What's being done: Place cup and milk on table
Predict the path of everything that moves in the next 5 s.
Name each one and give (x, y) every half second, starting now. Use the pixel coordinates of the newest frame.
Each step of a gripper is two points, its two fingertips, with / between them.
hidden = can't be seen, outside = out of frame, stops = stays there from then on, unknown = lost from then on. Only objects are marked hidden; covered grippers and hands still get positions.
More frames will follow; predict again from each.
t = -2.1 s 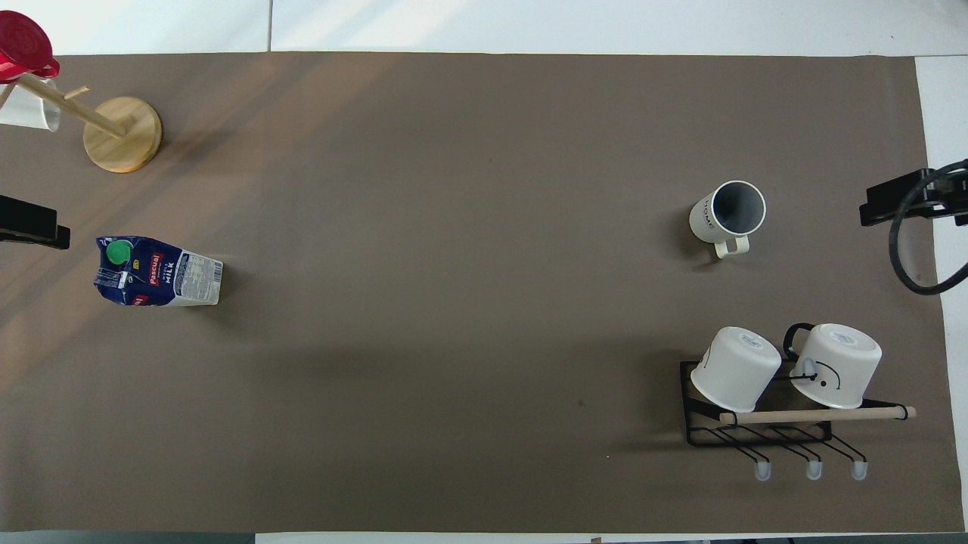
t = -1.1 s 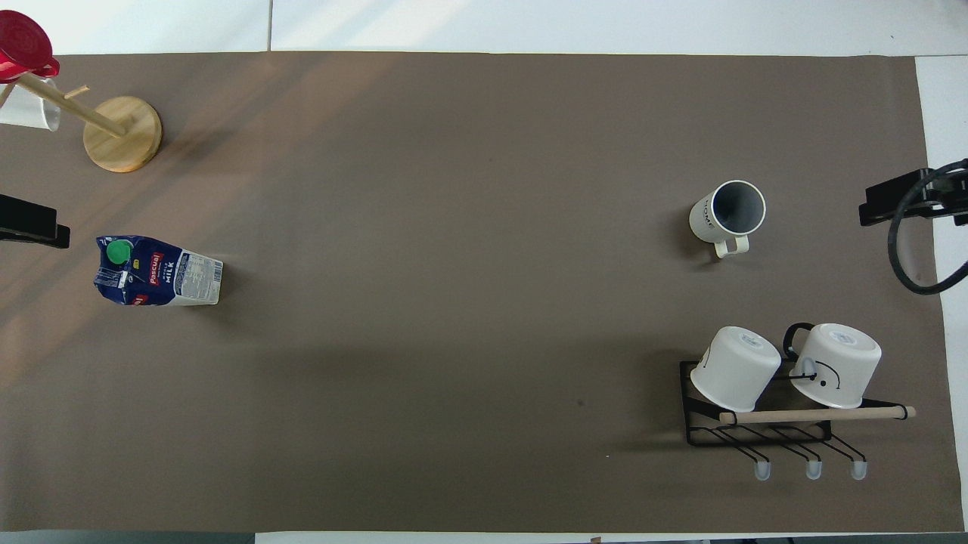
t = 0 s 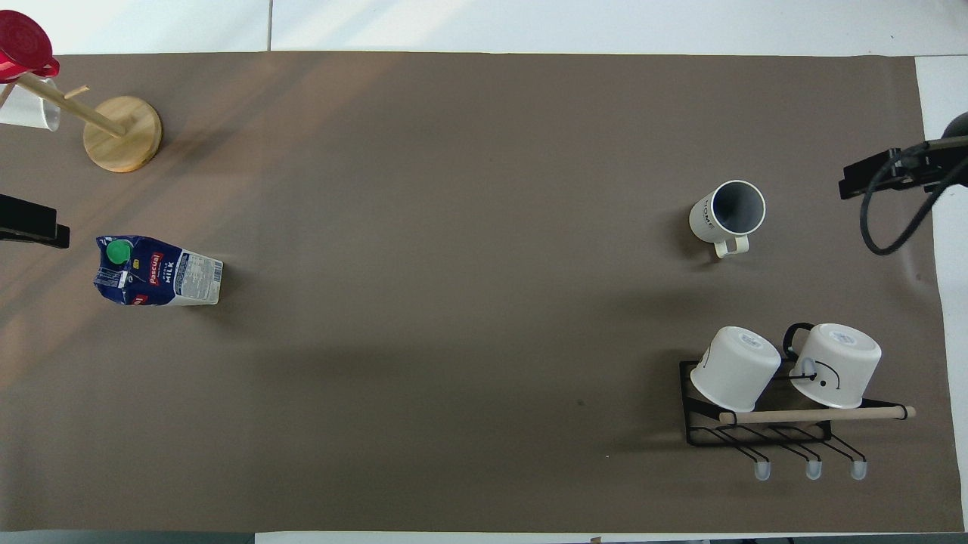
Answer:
white mug with dark interior: (729, 216) (729, 216) (729, 216) (729, 216) (727, 213) (667, 211) (571, 215) (519, 233) (515, 241) stops
robot's left gripper: (56, 232)/outside (57, 232)/outside (59, 227)/outside (61, 229)/outside (60, 232)/outside (59, 232)/outside (71, 230)/outside (121, 232)/(47, 234) (148, 248)/(82, 250) (158, 257)/(93, 259) (142, 257)/(116, 258)
robot's right gripper: (926, 183)/(847, 190) (820, 153)/(760, 165) (780, 181)/(730, 197) (775, 190)/(728, 207) (750, 200)/(741, 203) (720, 177)/(718, 178) (595, 196)/(593, 197) (534, 224)/(532, 226) (537, 230)/(535, 231) (546, 221)/(523, 233) (634, 169)/(573, 190)

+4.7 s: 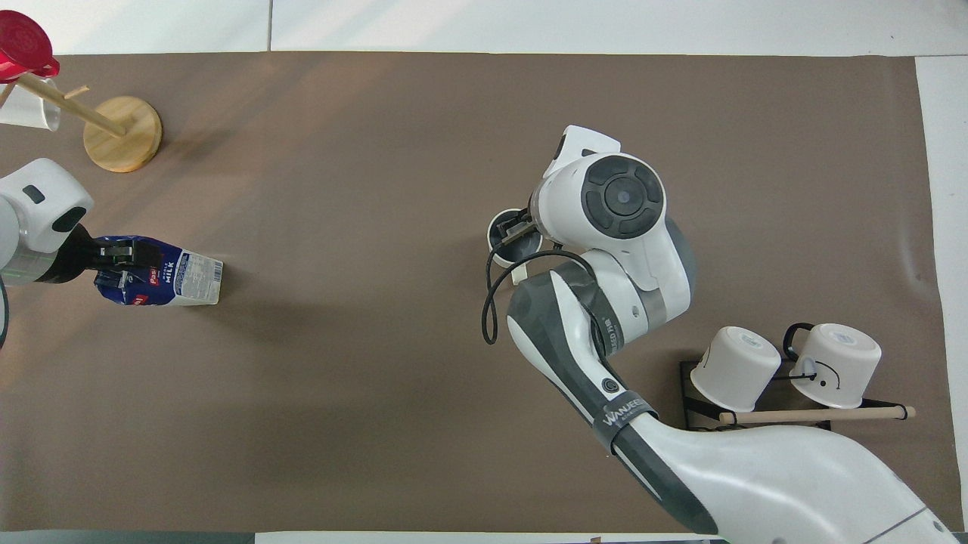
blue milk carton: (157, 272) (159, 260) (251, 253) (368, 251) (422, 248) (444, 244) (446, 238) stops
robot's left gripper: (154, 257)/(99, 259) (135, 252)/(109, 253) (232, 233)/(203, 238) (373, 239)/(345, 248) (438, 237)/(413, 245) (455, 242)/(430, 249) (458, 232)/(433, 239) (455, 231)/(430, 237) (461, 228)/(426, 238) (466, 218)/(399, 237) (331, 218)/(256, 235)
robot's right gripper: (558, 202)/(518, 223) (714, 152)/(647, 165) (840, 185)/(769, 175) (964, 208)/(877, 198) outside/(880, 214) (957, 218)/(866, 216) (939, 219)/(851, 219) (927, 215)/(839, 217) (946, 214)/(856, 216) stops

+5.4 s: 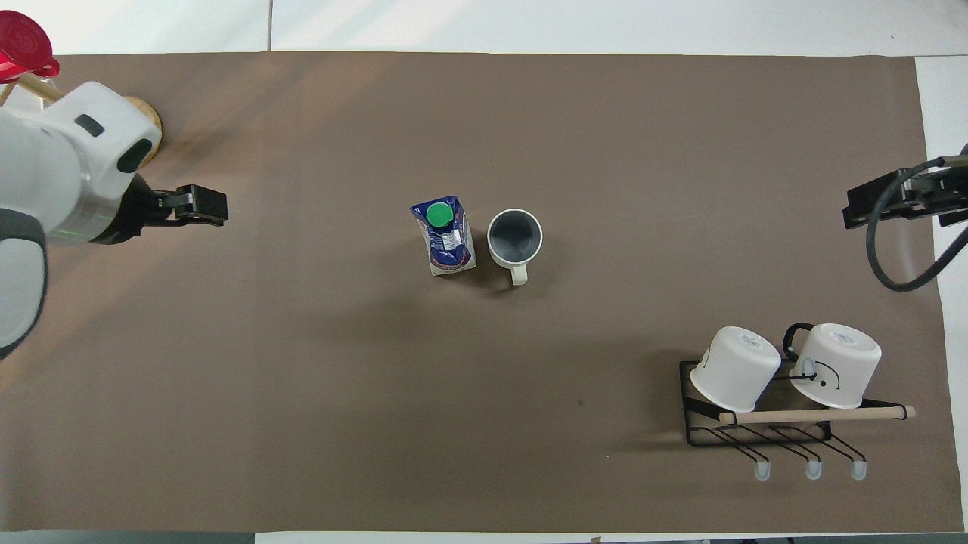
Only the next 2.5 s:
robot's left gripper: (211, 212)/(133, 221) (76, 215)/outside (51, 215)/outside (57, 224)/outside (60, 225)/outside unknown

